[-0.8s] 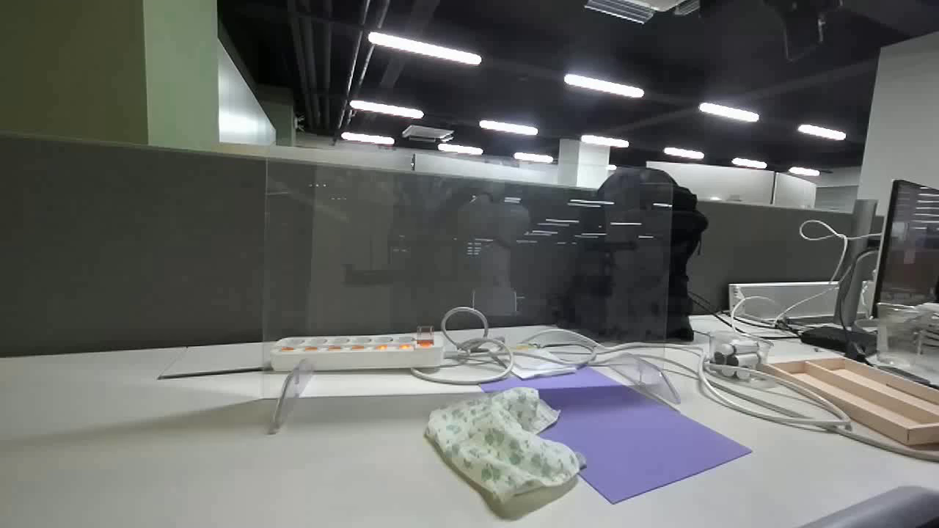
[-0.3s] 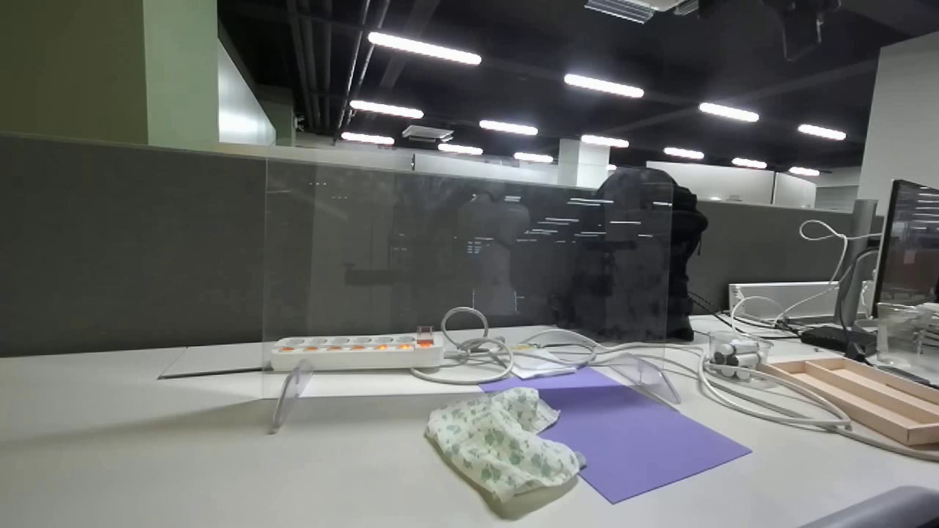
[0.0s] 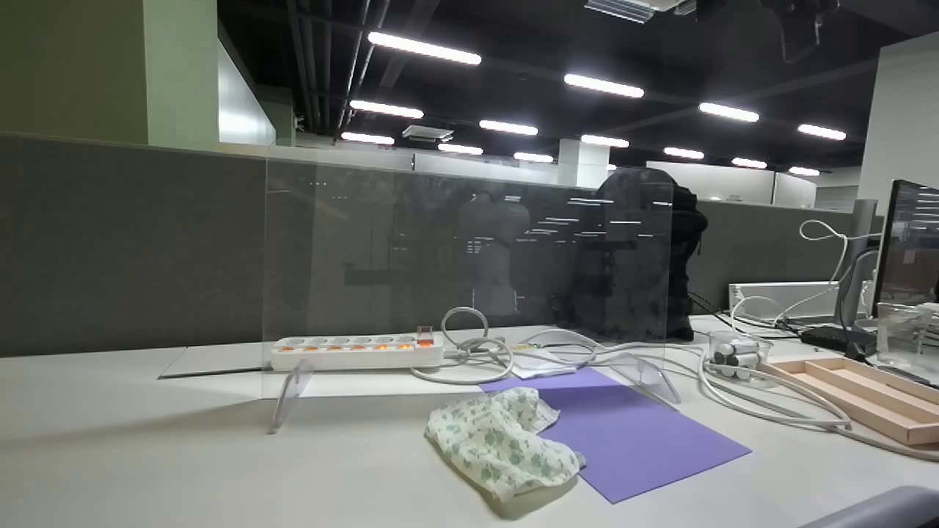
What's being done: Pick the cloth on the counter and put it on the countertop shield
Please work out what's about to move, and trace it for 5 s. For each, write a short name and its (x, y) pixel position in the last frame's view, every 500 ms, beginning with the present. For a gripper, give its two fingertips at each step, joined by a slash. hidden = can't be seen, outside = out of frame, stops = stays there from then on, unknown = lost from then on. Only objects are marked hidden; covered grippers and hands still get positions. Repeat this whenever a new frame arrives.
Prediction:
white cloth with green pattern: (500, 443) (500, 443) (500, 443) (500, 443) (500, 443) (500, 443) (500, 443) (500, 442) (499, 440) (501, 414) (507, 350)
gripper: (795, 54)/(715, 16) (722, 143)/(645, 130) (666, 230)/(596, 224) (664, 243)/(595, 238) (640, 313)/(577, 318) (612, 391)/(552, 408) (581, 423)/(525, 443) (560, 452)/(533, 463) (536, 448)/(535, 449) (524, 369)/(524, 369) (515, 251)/(515, 251)

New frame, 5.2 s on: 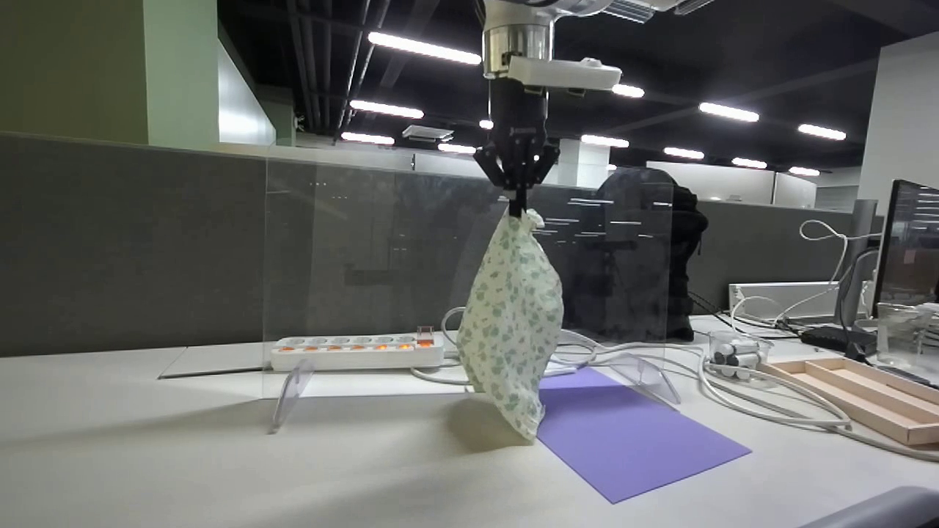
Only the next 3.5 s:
white cloth with green pattern: (511, 321) (507, 315) (500, 285) (490, 244) (481, 203) (502, 199) (514, 206) (516, 214)
gripper: (517, 215)/(516, 216) (514, 213)/(513, 214) (492, 167)/(491, 167) (474, 100)/(473, 100) (499, 98)/(498, 99) (517, 128)/(516, 128) (520, 147)/(510, 149) (530, 134)/(499, 141)

